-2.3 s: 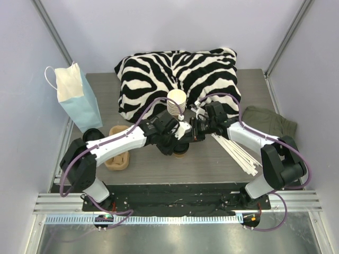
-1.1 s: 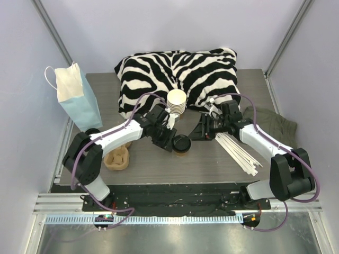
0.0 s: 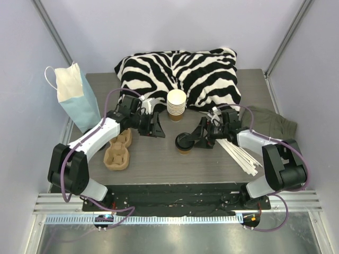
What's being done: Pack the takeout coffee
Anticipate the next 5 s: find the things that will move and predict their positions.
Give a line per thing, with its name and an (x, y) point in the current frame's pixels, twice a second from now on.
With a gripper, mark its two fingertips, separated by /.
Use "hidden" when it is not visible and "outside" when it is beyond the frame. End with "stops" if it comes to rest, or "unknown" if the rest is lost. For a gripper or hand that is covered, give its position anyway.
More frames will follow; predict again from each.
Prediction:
brown coffee cup with black lid: (184, 143) (174, 144) stops
robot's left gripper: (157, 135)/(164, 135) (154, 134)/(162, 133) (165, 139)/(167, 139) (173, 142)/(173, 142) stops
robot's right gripper: (187, 139)/(194, 146) (175, 143)/(181, 150) (188, 136)/(191, 138) (185, 141)/(186, 141) (182, 135)/(184, 135) (181, 145)/(182, 144) (179, 138)/(180, 137) (179, 150)/(181, 149) (178, 140)/(180, 139) stops

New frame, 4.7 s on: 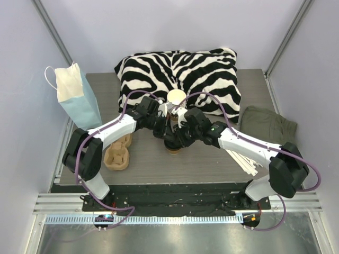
brown coffee cup with black lid: (173, 144) (173, 144) (173, 144) (172, 143) (172, 143) (180, 139) (185, 138) (184, 138) (175, 135) stops
robot's left gripper: (175, 141)/(175, 141) (175, 141)/(175, 141) (175, 141)/(175, 141) (161, 132)/(167, 132) (159, 143)/(165, 141) (169, 136)/(174, 134) (174, 134)/(180, 131) (160, 131)/(167, 128) (157, 132)/(163, 129) (163, 131)/(165, 130) (174, 134)/(175, 133)
robot's right gripper: (175, 144)/(177, 142) (175, 140)/(177, 139) (180, 148)/(182, 147) (182, 132)/(188, 130) (177, 135)/(183, 134) (183, 132)/(190, 131) (191, 135)/(200, 136) (186, 142)/(195, 144) (168, 144)/(175, 145) (177, 127)/(182, 127) (181, 128)/(184, 127)

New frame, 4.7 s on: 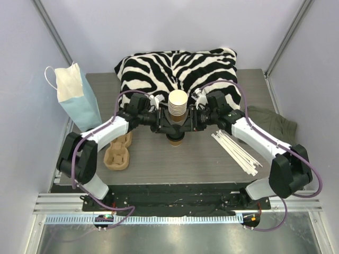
brown coffee cup with black lid: (175, 135) (175, 135) (174, 135) (174, 135) (174, 135) (170, 134) (164, 132) (158, 130) stops
robot's left gripper: (174, 132)/(175, 131) (174, 134)/(175, 133) (174, 133)/(175, 133) (168, 124)/(174, 123) (143, 125)/(150, 124) (134, 122)/(141, 120) (125, 116)/(132, 112) (125, 118)/(131, 115) (113, 127)/(122, 128) (120, 141)/(127, 143) (124, 137)/(131, 138)
robot's right gripper: (181, 130)/(184, 130) (182, 127)/(186, 126) (180, 133)/(183, 133) (178, 128)/(186, 126) (179, 131)/(188, 130) (174, 134)/(182, 136) (163, 129)/(170, 134) (161, 127)/(168, 134) (177, 125)/(185, 129) (177, 138)/(184, 134) (167, 147)/(170, 141)

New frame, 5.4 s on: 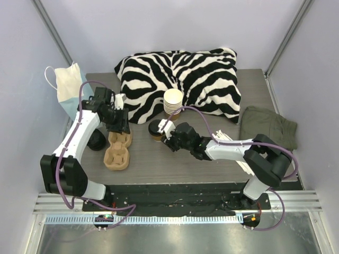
brown pulp cup carrier: (118, 148) (118, 148) (118, 148) (118, 148) (118, 148) (117, 147) (115, 145) (122, 146) (145, 154) (155, 159) (151, 164)
robot's left gripper: (122, 132)/(130, 132) (124, 133)/(130, 133) (123, 137)/(129, 137) (124, 141)/(128, 142) (125, 143)/(126, 143) (125, 142)/(125, 142) (122, 140)/(122, 140) (123, 135)/(123, 135) (151, 150)/(151, 150) (160, 166)/(160, 166) (148, 171)/(147, 172)
robot's right gripper: (165, 143)/(169, 137) (162, 138)/(166, 133) (159, 136)/(164, 131) (159, 141)/(163, 134) (159, 144)/(163, 137) (155, 140)/(159, 134) (152, 140)/(156, 134) (152, 135)/(157, 130) (197, 110)/(205, 107) (207, 122)/(215, 121) (205, 124)/(213, 123)

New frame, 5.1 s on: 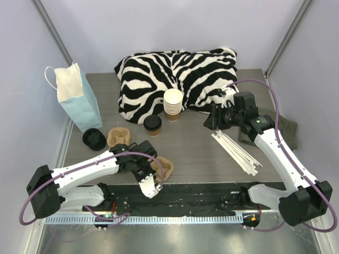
light blue paper bag: (78, 97) (78, 97) (78, 97) (78, 97) (75, 94) (99, 89) (178, 89) (193, 118) (198, 136) (199, 135) (201, 132)
robot's left gripper: (149, 171)/(146, 172) (160, 141)/(151, 160) (74, 89)/(94, 90) (70, 91)/(87, 89) (83, 95)/(85, 95) (94, 68)/(94, 68) (170, 107)/(170, 107) (178, 143)/(178, 143) (179, 142)/(179, 142) (180, 144)/(180, 144) (182, 139)/(182, 139)
robot's right gripper: (205, 124)/(213, 123) (205, 123)/(213, 121) (204, 120)/(213, 118) (204, 120)/(213, 118) (204, 120)/(213, 118) (208, 114)/(219, 112) (244, 91)/(260, 94) (250, 105)/(266, 97) (227, 129)/(236, 113) (207, 128)/(214, 113) (212, 121)/(228, 109)

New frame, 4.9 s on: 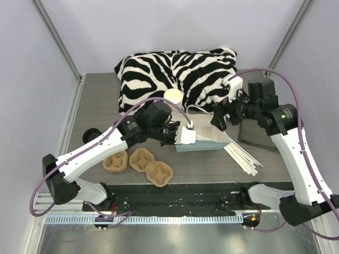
light blue paper bag: (201, 132) (201, 126) (201, 125) (204, 128) (203, 128) (204, 127) (205, 125) (199, 131) (201, 135) stops
robot's left gripper: (182, 140)/(182, 140) (184, 137)/(184, 137) (187, 142)/(187, 142) (187, 143)/(187, 143) (187, 142)/(187, 142) (186, 142)/(187, 142) (182, 136)/(187, 148) (136, 130)/(146, 135) (130, 145)/(138, 148) (133, 147)/(141, 152) (139, 152)/(141, 154)
robot's right gripper: (212, 122)/(227, 110) (218, 121)/(229, 115) (218, 115)/(228, 111) (222, 112)/(224, 111) (218, 114)/(228, 110) (219, 121)/(226, 118) (225, 115)/(225, 115) (222, 115)/(222, 115) stops

